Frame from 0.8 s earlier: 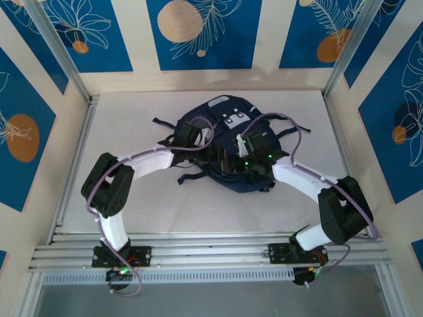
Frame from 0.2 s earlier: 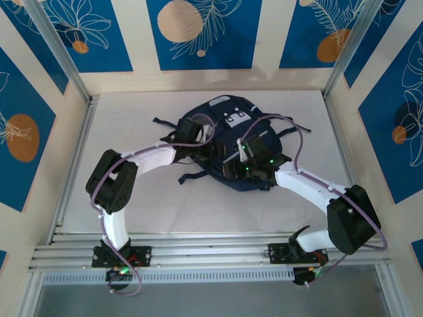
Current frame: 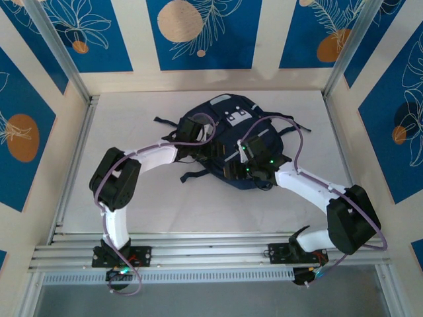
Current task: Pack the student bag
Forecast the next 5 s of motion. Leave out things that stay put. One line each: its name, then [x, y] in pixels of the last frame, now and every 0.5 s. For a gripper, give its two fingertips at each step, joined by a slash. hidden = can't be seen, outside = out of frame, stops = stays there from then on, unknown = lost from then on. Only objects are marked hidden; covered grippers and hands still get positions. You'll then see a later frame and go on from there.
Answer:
navy blue backpack: [230, 141] [229, 138] [227, 137] [226, 137] [225, 137] [224, 137] [213, 139] [202, 140] [196, 142] [194, 142] [196, 139]
robot's left gripper: [215, 153]/[223, 151] [215, 153]/[223, 151] [212, 150]/[220, 148] [211, 150]/[219, 148] [216, 149]/[217, 149] [206, 150]/[206, 150] [187, 145]/[187, 145] [170, 131]/[177, 129] [165, 137]/[178, 134] [170, 143]/[183, 141] [180, 154]/[187, 152]
robot's right gripper: [228, 171]/[242, 168] [229, 169]/[241, 165] [224, 169]/[233, 165] [228, 164]/[229, 164] [229, 166]/[230, 165] [257, 151]/[258, 151] [248, 150]/[248, 149] [215, 168]/[215, 168] [211, 174]/[211, 174] [202, 168]/[202, 168] [212, 164]/[213, 164]

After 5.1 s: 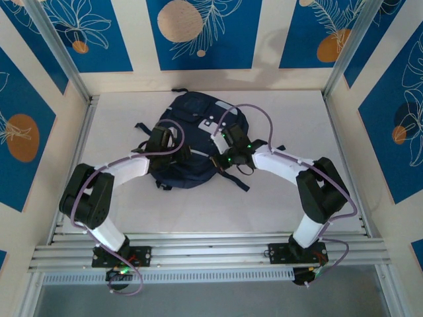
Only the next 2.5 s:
robot's left gripper: [180, 154]/[188, 152] [177, 154]/[185, 152] [159, 154]/[177, 151] [122, 152]/[147, 154] [126, 151]/[149, 152] [127, 149]/[150, 151]
robot's right gripper: [217, 160]/[217, 160] [220, 154]/[220, 154] [227, 142]/[245, 139] [258, 146]/[280, 142] [268, 150]/[290, 150] [268, 148]/[289, 148]

